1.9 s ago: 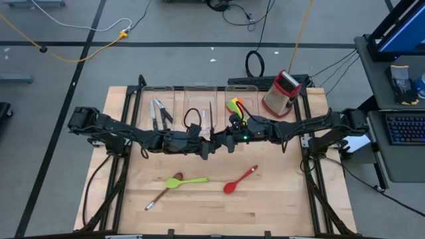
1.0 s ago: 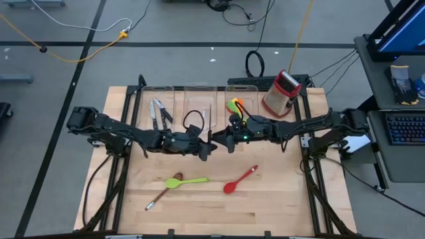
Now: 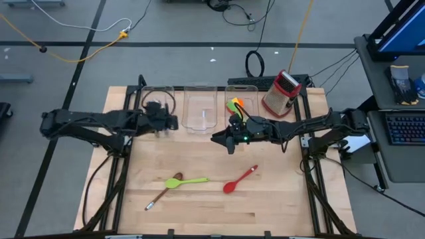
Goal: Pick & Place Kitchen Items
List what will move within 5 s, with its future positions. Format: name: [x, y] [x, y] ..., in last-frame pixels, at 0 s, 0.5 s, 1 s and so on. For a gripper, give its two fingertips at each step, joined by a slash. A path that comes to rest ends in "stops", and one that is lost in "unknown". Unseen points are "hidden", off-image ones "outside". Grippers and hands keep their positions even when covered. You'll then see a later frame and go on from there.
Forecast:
robot's left gripper: [173, 118]/[175, 118] [156, 117]/[158, 116] [156, 121]/[158, 120] [153, 122]/[156, 122] [151, 121]/[153, 122] [151, 123]/[153, 124] [151, 125]/[154, 126] [149, 125]/[156, 127] [149, 122]/[156, 124] [152, 118]/[159, 119] [172, 113]/[175, 117]

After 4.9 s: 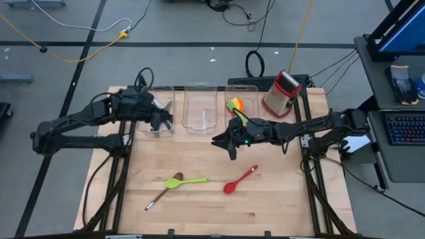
red spoon: [240, 180] [240, 180] [240, 180] [240, 180] [240, 180] [240, 180] [240, 180] [240, 182] [231, 177] [217, 150] [214, 106]
robot's left gripper: [169, 112]/[172, 116] [176, 121]/[178, 126] [177, 133]/[177, 141] [177, 142]/[177, 148] [174, 140]/[174, 146] stops
robot's right gripper: [212, 142]/[213, 139] [221, 167]/[220, 163] [233, 184]/[231, 181] [244, 180]/[241, 176] [245, 180]/[240, 172] [242, 183]/[237, 175] [241, 185]/[238, 179] [240, 184]/[239, 183] [229, 186]/[229, 185] [211, 153]/[211, 152] [212, 106]/[212, 105]

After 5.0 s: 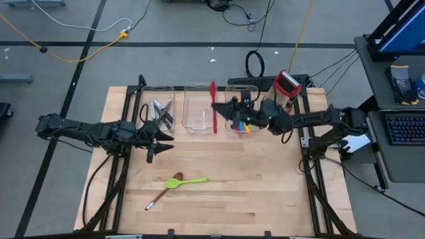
red spoon: [214, 106] [211, 86] [199, 88] [199, 92] [200, 98] [200, 102] [200, 104] [200, 106] [199, 109] stops
robot's right gripper: [212, 106]/[212, 105] [210, 86]/[210, 85] [198, 86]/[199, 86] [197, 90]/[198, 90] [199, 97]/[200, 97] [198, 101]/[199, 101] [198, 103]/[199, 102] [198, 106]/[199, 105] [197, 107]/[199, 106] [196, 106]/[198, 105] [190, 109]/[190, 109]

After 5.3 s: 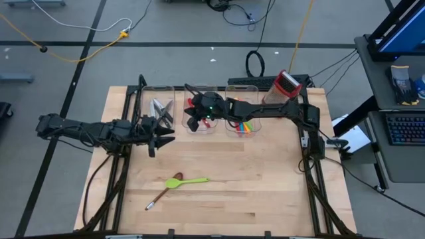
robot's left gripper: [175, 131]/[175, 138] [175, 141]/[175, 148] [180, 157]/[182, 162] [186, 172]/[192, 172] [192, 187]/[198, 183] [188, 185]/[195, 180] [187, 184]/[194, 179] [193, 182]/[199, 177] [189, 187]/[196, 182] [187, 186]/[194, 182] [183, 195]/[190, 191]
robot's right gripper: [185, 110]/[185, 110] [191, 114]/[191, 114] [199, 116]/[199, 116] [225, 116]/[225, 116] [242, 120]/[242, 120] [246, 125]/[246, 125] stops

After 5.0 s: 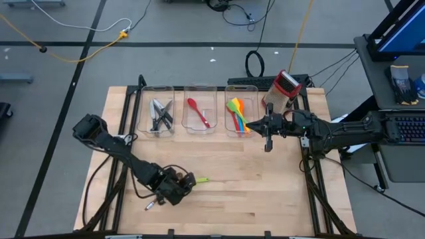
robot's left gripper: [183, 195]/[190, 191] [203, 186]/[209, 183] [208, 175]/[212, 170] [205, 165]/[206, 157] [190, 189]/[194, 180] [191, 185]/[194, 177] [189, 187]/[192, 179] [185, 187]/[188, 179] [182, 188]/[186, 180] stops
robot's right gripper: [246, 125]/[246, 125] [246, 125]/[246, 125] [246, 125]/[246, 125] [246, 124]/[246, 124] [249, 120]/[249, 120] [253, 119]/[253, 119] stops

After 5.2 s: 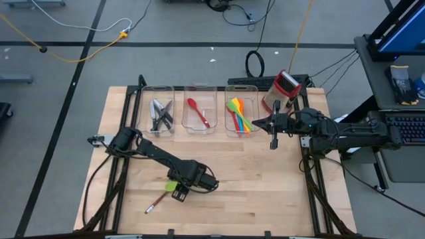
green spoon: [185, 183] [185, 183] [185, 184] [184, 185] [183, 185] [182, 186] [184, 185] [198, 160] [211, 123] [206, 104] [195, 98]
brown wooden spoon: [164, 195] [164, 195] [163, 194] [162, 191] [163, 189] [163, 186] stops
robot's left gripper: [181, 189]/[184, 182] [180, 188]/[185, 181] [178, 189]/[182, 182] [177, 186]/[179, 183] [177, 185]/[178, 184] [178, 185]/[178, 184] [177, 181]/[177, 180] [196, 160]/[197, 160] [214, 122]/[215, 122] [204, 94]/[205, 94] [193, 101]/[194, 100]

